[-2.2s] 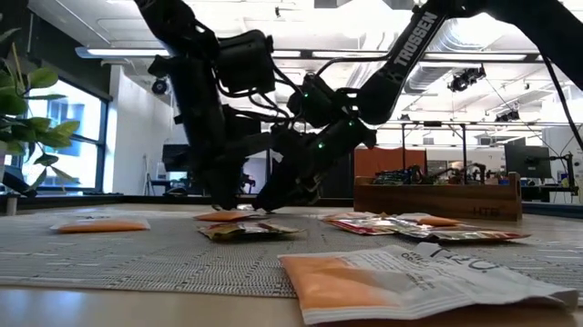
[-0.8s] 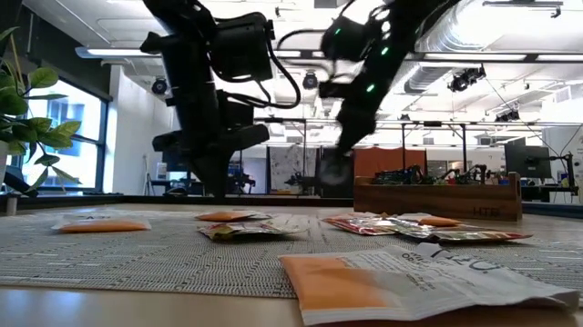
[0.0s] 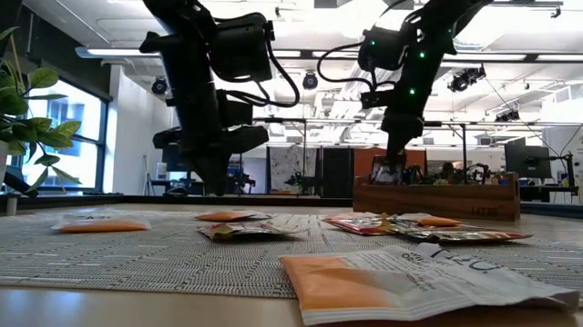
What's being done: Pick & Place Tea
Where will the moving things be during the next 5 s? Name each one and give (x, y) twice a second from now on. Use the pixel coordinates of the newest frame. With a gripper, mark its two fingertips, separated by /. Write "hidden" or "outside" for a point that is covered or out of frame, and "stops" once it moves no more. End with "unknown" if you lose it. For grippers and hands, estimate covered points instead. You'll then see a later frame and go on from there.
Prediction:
dark tea packet: (388, 171) (383, 181) (383, 189) stops
orange and white tea packet: (428, 220) (428, 220) (428, 220) (428, 220) (428, 220) (429, 219) (419, 208) (407, 172) (412, 180) (425, 192) (424, 193)
robot's left gripper: (222, 193)/(222, 193) (222, 193)/(222, 193) (222, 193)/(222, 193) (225, 173)/(225, 173) (225, 167)/(225, 167) stops
robot's right gripper: (389, 160)/(389, 159) (383, 171)/(383, 171) (378, 161)/(378, 156) (384, 155)/(377, 158) (420, 204)/(409, 208) (418, 219)/(409, 220) (396, 197)/(396, 197) (419, 162)/(419, 162) (415, 164)/(415, 164) (434, 179)/(435, 178) (429, 154)/(432, 155)

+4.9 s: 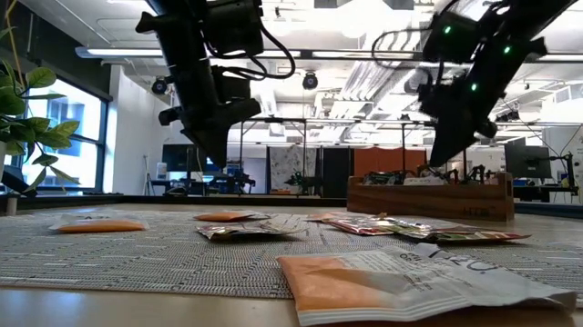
orange and white tea packet: (231, 216) (231, 216) (231, 216) (231, 216) (231, 215) (247, 208) (269, 200) (293, 192) (316, 183) (371, 151) (418, 174)
robot's left gripper: (224, 166)/(224, 166) (225, 165)/(225, 165) (248, 161)/(248, 161) (241, 185)/(249, 185) (233, 214)/(242, 216) (237, 215)/(238, 215) (297, 155)/(298, 154) (308, 149)/(309, 149) (307, 148)/(310, 148) (303, 153)/(311, 152) (304, 152)/(311, 152)
robot's right gripper: (432, 166)/(435, 167) (396, 131)/(397, 133) (362, 148)/(358, 151) (325, 161)/(322, 164) (328, 167)/(325, 169) (324, 168)/(324, 170) (314, 155)/(315, 159) (314, 154)/(315, 157) (322, 166)/(322, 166) (376, 134)/(376, 134) (419, 159)/(419, 159)

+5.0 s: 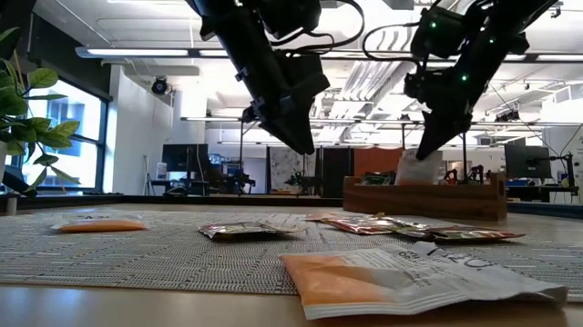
orange and white tea packet: (418, 174) (422, 184) (419, 193) stops
orange and white tea packet: (100, 223) (100, 223) (100, 223) (100, 223) (100, 223) (111, 214) (144, 201) (225, 186) (281, 158) (310, 136) (319, 143)
orange and white tea packet: (412, 279) (412, 279) (412, 279) (412, 279) (412, 279) (413, 280) (435, 285) (496, 293) stops
orange and white tea packet: (339, 218) (339, 218) (339, 218) (339, 218) (339, 218) (339, 218) (351, 218) (387, 219) stops
gold foil tea packet: (250, 230) (250, 230) (250, 230) (250, 230) (250, 230) (250, 230) (263, 231) (303, 233) stops
red foil tea packet: (364, 226) (364, 226) (364, 226) (364, 226) (364, 226) (365, 226) (379, 227) (423, 229) stops
red and gold foil tea packet: (457, 233) (457, 233) (457, 233) (457, 233) (457, 233) (458, 234) (476, 235) (530, 239) stops
grey woven placemat: (273, 249) (273, 249) (273, 249) (273, 249) (273, 249) (274, 249) (283, 250) (310, 253) stops
plant in white pot: (9, 132) (9, 132) (9, 132) (9, 132) (9, 132) (9, 132) (17, 130) (41, 125) stops
robot's left gripper: (304, 152)/(311, 152) (305, 151)/(312, 151) (297, 156)/(304, 156) (241, 176)/(245, 178) (147, 182)/(145, 180) (132, 224)/(130, 225) (143, 232)/(143, 232) (230, 192)/(230, 192) (312, 130)/(312, 130) (314, 127)/(314, 127) (322, 125)/(322, 125)
robot's right gripper: (419, 159)/(419, 159) (421, 167)/(421, 166) (398, 150)/(399, 150) (357, 131)/(354, 135) (332, 143)/(329, 146) (332, 143)/(329, 145) (332, 143)/(329, 146) (332, 143)/(329, 145) (326, 133)/(326, 140) (320, 122)/(320, 131) (320, 125)/(320, 130)

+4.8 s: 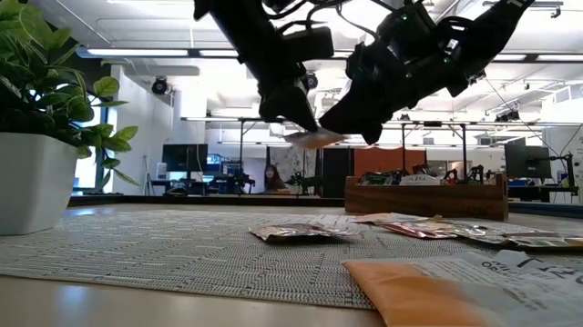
orange and white tea packet: (315, 139) (324, 149) (342, 171) (367, 175) (392, 179) (413, 182) (416, 185) (421, 189) (426, 189) stops
robot's left gripper: (315, 128)/(315, 128) (322, 125)/(322, 125) (321, 122)/(324, 127) (306, 127)/(311, 133) (293, 136)/(299, 142) (289, 139)/(295, 145) (288, 140)/(294, 145) (288, 140)/(293, 146) (287, 141)/(292, 146) (287, 141)/(293, 146) (283, 148)/(289, 153)
robot's right gripper: (319, 123)/(320, 130) (321, 130)/(321, 130) (337, 151)/(337, 151) (407, 136)/(407, 136) (415, 158)/(415, 158) (403, 141)/(407, 142) (403, 158)/(403, 158) (425, 187)/(425, 187) (427, 176)/(427, 176) (423, 187)/(423, 187) (392, 129)/(392, 129)

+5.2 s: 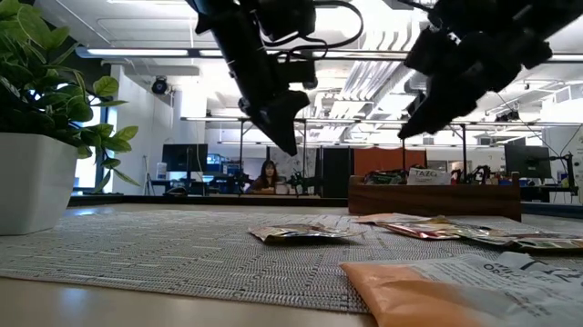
orange and white tea packet: (495, 294) (495, 294) (490, 296) (465, 301) (458, 297) (458, 297) (359, 293) (232, 282) (285, 271) (337, 259) (339, 258)
orange and white tea packet: (387, 219) (387, 219) (385, 219) (379, 220) (366, 220) (366, 220) (362, 220) (352, 219) (341, 218) (331, 216) (325, 216)
gold foil tea packet: (303, 233) (303, 233) (301, 233) (291, 234) (285, 233) (285, 233) (260, 232) (225, 228) (236, 227) (246, 226) (243, 225)
red foil tea packet: (423, 229) (423, 229) (421, 230) (414, 231) (411, 231) (411, 231) (391, 231) (361, 230) (359, 228) (357, 225) (353, 224)
red and gold foil tea packet: (532, 241) (532, 241) (532, 242) (529, 243) (523, 242) (523, 242) (498, 242) (457, 242) (450, 237) (443, 233) (438, 232)
grey woven placemat: (310, 253) (310, 253) (307, 254) (297, 257) (292, 255) (292, 255) (285, 256) (272, 253) (269, 246) (267, 239) (263, 239)
plant in white pot: (41, 125) (41, 125) (39, 125) (32, 125) (29, 125) (29, 125) (28, 129) (24, 133) (22, 133) (20, 132) (16, 132)
robot's left gripper: (288, 150)/(294, 153) (290, 154)/(296, 156) (275, 160)/(281, 163) (273, 161)/(279, 163) (275, 160)/(281, 162) (301, 155)/(306, 154) (310, 219)/(315, 220) (319, 216)/(325, 216) (306, 217)/(315, 218) (281, 219)/(291, 221) (279, 214)/(288, 216)
robot's right gripper: (400, 134)/(398, 136) (428, 161)/(426, 175) (425, 210)/(428, 223) (426, 227)/(428, 231) (402, 209)/(402, 209) (426, 215)/(426, 219) (419, 224)/(424, 236) (393, 222)/(396, 231) (397, 226)/(397, 230) (381, 197)/(384, 202) (370, 208)/(374, 215)

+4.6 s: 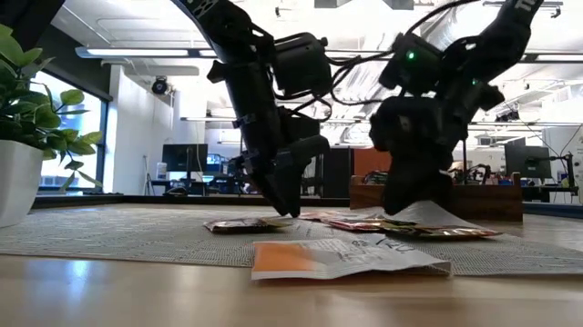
orange and white tea packet: (348, 257) (337, 259) (325, 260) (323, 260) (328, 258) (315, 261) (312, 262) (305, 257) stops
orange and white tea packet: (329, 216) (324, 216) (319, 216) (324, 216) (336, 216) (339, 216) (345, 215) (338, 216) (330, 217) (328, 217) (332, 214)
gold foil tea packet: (248, 225) (242, 225) (236, 225) (234, 225) (235, 225) (230, 225) (229, 225) (221, 225) stops
red foil tea packet: (357, 224) (352, 224) (347, 224) (349, 225) (354, 225) (352, 225) (351, 225) (345, 224) (340, 223) stops
red and gold foil tea packet: (442, 232) (436, 232) (431, 232) (431, 233) (434, 233) (435, 234) (435, 234) (423, 233) (415, 232) stops
grey woven placemat: (266, 238) (262, 239) (258, 240) (258, 240) (259, 240) (256, 241) (255, 242) (248, 239) stops
plant in white pot: (19, 132) (16, 132) (12, 133) (12, 134) (13, 134) (11, 134) (11, 134) (7, 134) stops
robot's left gripper: (282, 220)/(293, 221) (276, 215)/(285, 217) (271, 211)/(281, 213) (284, 215)/(294, 216) (304, 209)/(316, 209) (316, 205)/(329, 203) (325, 213)/(337, 212) (324, 220)/(337, 218) (318, 211)/(330, 210) (321, 209)/(334, 207) (305, 196)/(322, 190)
robot's right gripper: (383, 207)/(387, 212) (370, 209)/(374, 215) (382, 219)/(386, 225) (367, 207)/(370, 213) (371, 211)/(376, 218) (373, 212)/(378, 218) (389, 214)/(394, 221) (386, 211)/(390, 217) (370, 200)/(368, 201) (358, 193)/(355, 192) (348, 197)/(345, 197)

